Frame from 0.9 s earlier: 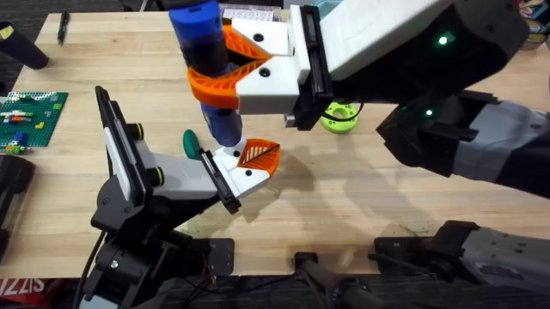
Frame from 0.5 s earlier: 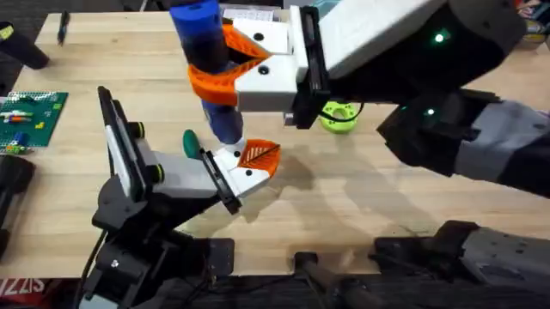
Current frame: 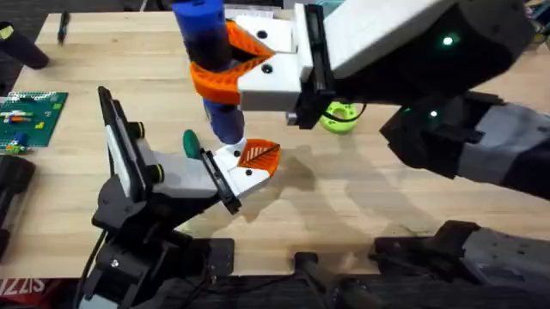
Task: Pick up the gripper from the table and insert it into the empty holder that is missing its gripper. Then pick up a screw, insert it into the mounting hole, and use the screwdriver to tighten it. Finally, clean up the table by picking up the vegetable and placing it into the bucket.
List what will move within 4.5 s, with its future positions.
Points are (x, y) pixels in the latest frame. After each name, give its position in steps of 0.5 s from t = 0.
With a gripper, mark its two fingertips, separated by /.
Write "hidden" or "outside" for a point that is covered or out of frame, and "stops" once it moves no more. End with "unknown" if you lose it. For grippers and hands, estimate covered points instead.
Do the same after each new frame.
blue electric screwdriver: (214, 70) (223, 69) (221, 71) (220, 73) (218, 74) (218, 72) (217, 71) (222, 62) (231, 48) (240, 33)
right gripper: (190, 68)/(193, 41) (197, 60)/(204, 32) (196, 63)/(201, 36) (194, 66)/(199, 40) (193, 68)/(197, 43) (193, 66)/(197, 42) (192, 65)/(196, 42) outside outside outside

